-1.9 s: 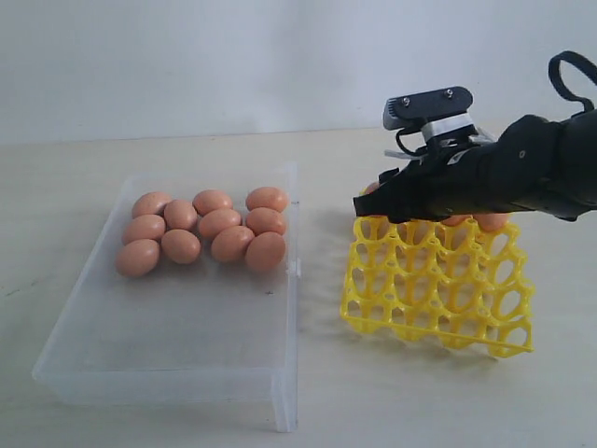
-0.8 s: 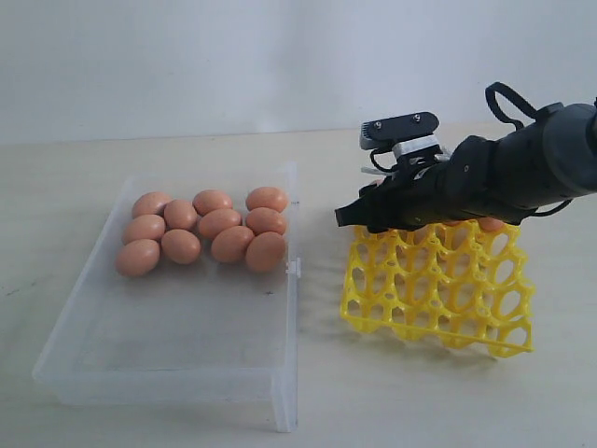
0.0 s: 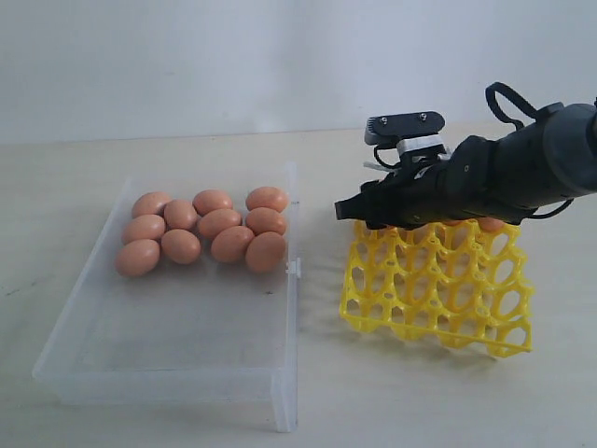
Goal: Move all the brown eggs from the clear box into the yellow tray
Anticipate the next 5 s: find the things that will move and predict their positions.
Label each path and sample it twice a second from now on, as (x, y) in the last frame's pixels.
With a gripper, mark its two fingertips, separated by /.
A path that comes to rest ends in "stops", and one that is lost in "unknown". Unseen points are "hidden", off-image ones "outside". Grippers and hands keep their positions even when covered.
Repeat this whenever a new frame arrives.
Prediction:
brown egg: (384, 217) hidden hidden (377, 217) (378, 218) (377, 219) (374, 222) (375, 223) (375, 223) (375, 202) hidden
robot's right gripper: (360, 210)/(395, 204) (352, 197)/(387, 191) (347, 210)/(382, 204) (352, 209)/(386, 202) (353, 210)/(387, 203) (352, 211)/(387, 204) (347, 216)/(382, 209) (348, 216)/(382, 210) (348, 216)/(383, 209) (347, 190)/(383, 183) (361, 213)/(397, 205)

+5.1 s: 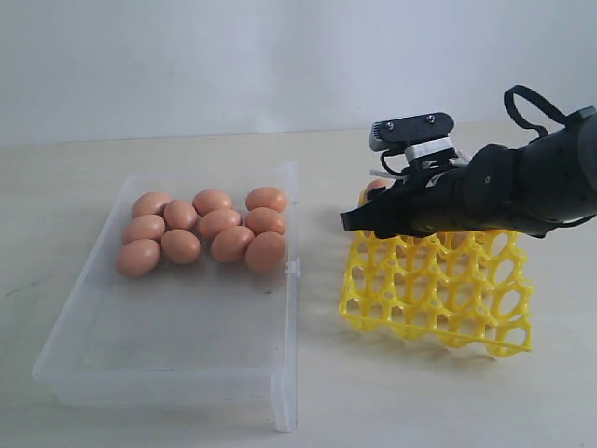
robot's right gripper: (366, 215)/(402, 207) (369, 200)/(406, 192) (360, 206)/(395, 197) (357, 211)/(391, 203) (356, 211)/(390, 203) (356, 211)/(390, 203) (353, 203)/(387, 195) (348, 209)/(391, 198) (346, 172)/(391, 162) (318, 140)/(364, 130) (199, 259)/(238, 238)

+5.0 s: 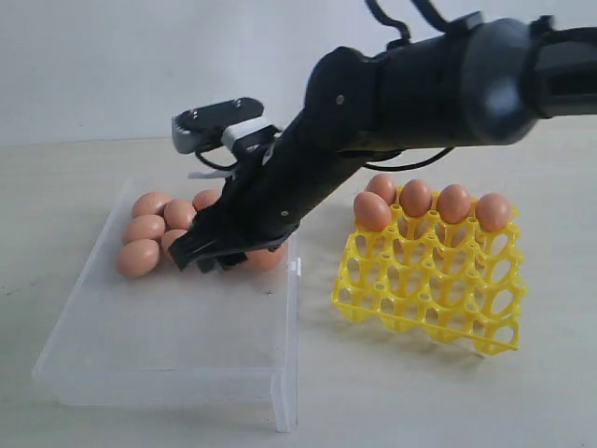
brown egg: (138, 258) (138, 258) (138, 258) (138, 258) (134, 260) (128, 266) (118, 281) stops
brown egg: (181, 246) hidden (181, 246) (182, 246) (176, 248) (167, 251) (149, 254) (141, 255) (141, 254) (142, 254) hidden
robot's right gripper: (199, 259)/(238, 238) (182, 271)/(217, 245) (188, 262)/(221, 236) (165, 242)/(196, 218) (164, 257)/(193, 232) (160, 265)/(190, 241) (149, 267)/(174, 247) (138, 219)/(138, 219) (66, 246)/(110, 220) (85, 268)/(131, 248) (91, 286)/(137, 268)

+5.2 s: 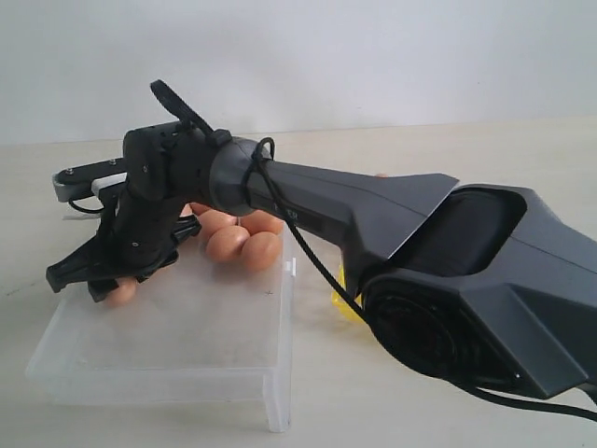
brown egg: (118, 284) (118, 265) (111, 239) hidden hidden hidden hidden (149, 100) hidden hidden hidden
robot's right gripper: (95, 293)/(139, 275) (100, 287)/(139, 271) (90, 265)/(129, 246) (50, 201)/(91, 177) (6, 157)/(50, 132) (20, 185)/(61, 158) (37, 116)/(83, 97) (270, 158)/(310, 140) (403, 168)/(443, 157) (396, 212)/(433, 203) (399, 205)/(435, 197)

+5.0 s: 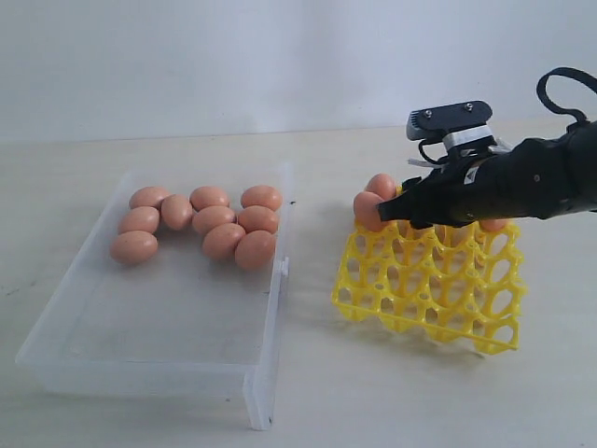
robot's right gripper: (399, 205)/(435, 197) (405, 212)/(441, 204) (402, 217)/(438, 209) (402, 215)/(438, 208) (400, 213)/(439, 207) (399, 207)/(441, 202) (401, 191)/(444, 188) (422, 140)/(456, 138) (535, 16)/(535, 16) (533, 47)/(534, 47) (539, 18)/(539, 18)

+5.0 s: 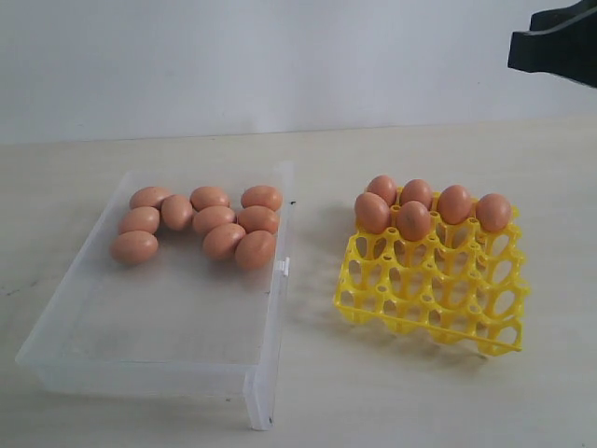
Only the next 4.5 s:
robot's right gripper: (539, 18)/(539, 18) (539, 18)/(540, 18) (521, 48)/(522, 48) (496, 25)/(497, 25) (432, 29)/(432, 29) (338, 76)/(351, 70) (287, 148)/(297, 141) (245, 186)/(273, 166) (212, 247)/(242, 226) (232, 254)/(263, 229)

